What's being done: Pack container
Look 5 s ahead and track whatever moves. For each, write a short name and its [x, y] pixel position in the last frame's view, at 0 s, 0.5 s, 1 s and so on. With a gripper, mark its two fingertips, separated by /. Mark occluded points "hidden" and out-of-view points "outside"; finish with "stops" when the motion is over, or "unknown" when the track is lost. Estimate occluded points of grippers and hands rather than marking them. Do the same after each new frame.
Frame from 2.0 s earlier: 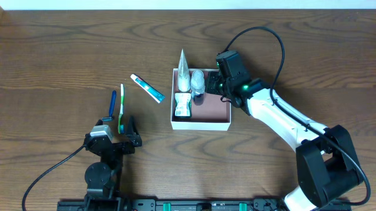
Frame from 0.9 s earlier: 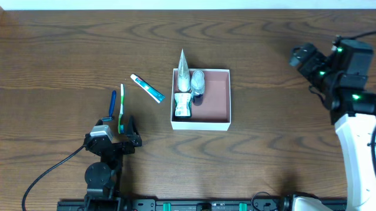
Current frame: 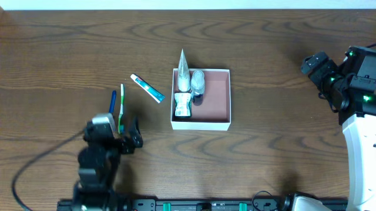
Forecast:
teal and white toothpaste tube: [147, 88] [147, 88] [147, 88] [147, 88] [147, 88] [149, 88] [147, 88] [145, 88] [145, 87] [143, 90] [160, 84]
robot's left gripper: [106, 119]/[136, 117] [112, 90]/[141, 87] [122, 88]/[147, 84] [131, 90]/[154, 80] [131, 94]/[154, 84] [132, 96]/[152, 87] [131, 98]/[150, 93] [135, 93]/[147, 92] [141, 88]/[144, 88] [139, 92]/[141, 92] [145, 76]/[147, 76]

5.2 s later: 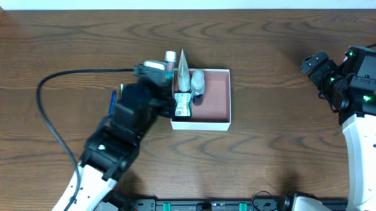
teal and white toothpaste tube: [166, 81] [206, 86] [213, 91] [210, 92] [208, 91] [209, 92] [208, 96] stops
robot's left gripper: [168, 78]/[170, 78] [213, 88]/[215, 89] [216, 92]/[218, 92] [211, 92]/[213, 93] [209, 91]/[210, 91] [210, 92]/[211, 92] [208, 95]/[211, 96] [208, 93]/[214, 94] [222, 93]/[230, 96] [147, 101]/[166, 102] [112, 100]/[130, 97]

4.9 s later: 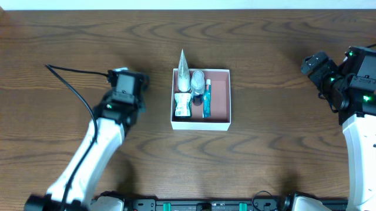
green and white toothbrush: hidden hidden [123, 109] [125, 109] [127, 105] [141, 83] [184, 82] [209, 88] [221, 91] [219, 92] [216, 97]
robot's left gripper: [116, 99]/[133, 95] [111, 104]/[130, 102] [116, 107]/[135, 106] [125, 107]/[129, 107] [126, 113]/[127, 113] [141, 77]/[142, 77] [194, 82]/[195, 83] [225, 89]/[226, 89] [220, 93]/[221, 93] [219, 95]/[220, 95] [218, 97]/[222, 97]

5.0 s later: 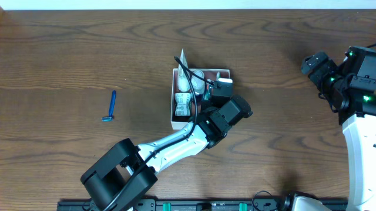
blue razor: [111, 107] [111, 107] [111, 107] hidden hidden [111, 107] [116, 105] [123, 104] [125, 96] [132, 82] hidden
robot's left gripper: [218, 97]/[222, 97] [220, 91]/[224, 92] [139, 84]/[157, 85] [81, 87]/[109, 80] [103, 99]/[126, 97] [106, 106]/[128, 104] [112, 106]/[131, 105] [122, 106]/[123, 106] [124, 108]/[125, 108] [151, 67]/[151, 67] [203, 75]/[204, 76]

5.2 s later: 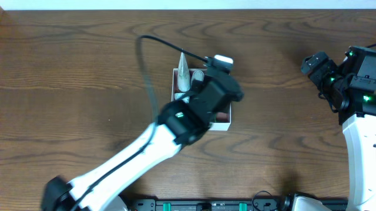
robot's left gripper: [219, 79]/[220, 80] [223, 93]/[224, 94] [223, 96]/[224, 97] [221, 95]/[228, 96] [202, 91]/[211, 93] [101, 125]/[133, 117] [130, 130]/[160, 123] [166, 135]/[192, 145] [165, 137]/[191, 149] [147, 119]/[174, 132] [123, 115]/[152, 122]

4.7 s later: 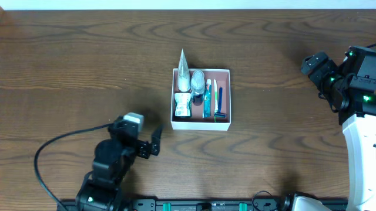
robot's left gripper: [134, 116]/[162, 125] [119, 115]/[149, 122] [109, 115]/[141, 121] stops
robot's right gripper: [307, 60]/[326, 82] [307, 60]/[326, 82] [307, 60]/[326, 82] [307, 60]/[326, 82] [307, 60]/[326, 82] [303, 62]/[325, 83] [292, 105]/[317, 116] [282, 114]/[314, 115] [270, 119]/[301, 117] stops

